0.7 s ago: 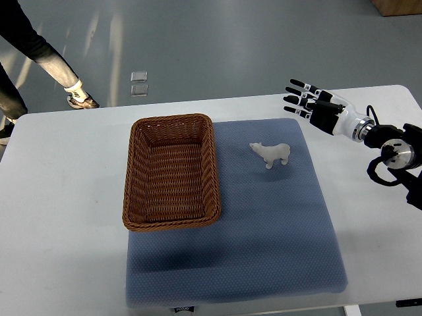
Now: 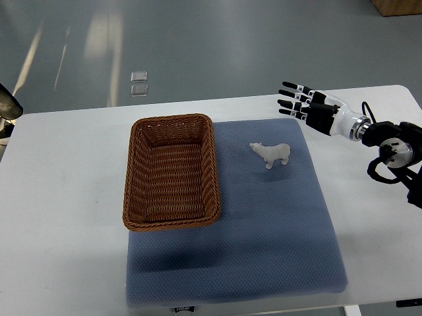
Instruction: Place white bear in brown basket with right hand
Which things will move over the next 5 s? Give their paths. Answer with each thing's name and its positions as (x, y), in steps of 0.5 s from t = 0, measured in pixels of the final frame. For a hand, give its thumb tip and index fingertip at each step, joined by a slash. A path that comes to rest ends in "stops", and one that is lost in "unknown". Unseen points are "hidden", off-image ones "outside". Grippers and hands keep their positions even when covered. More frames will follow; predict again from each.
white toy bear: (271, 154) (271, 154) (271, 154) (271, 154) (270, 153) (263, 144) (239, 130) (190, 134) (164, 154) (163, 173) (166, 178)
black and white robot hand: (302, 109)/(283, 84) (292, 133)/(269, 104) (281, 158)/(254, 125) (276, 166)/(249, 135) (274, 161)/(256, 141) (267, 149)/(254, 135) (244, 135)/(230, 121) (197, 139)/(180, 126) (171, 160)/(153, 147) (169, 163)/(141, 140) (200, 128)/(171, 85)

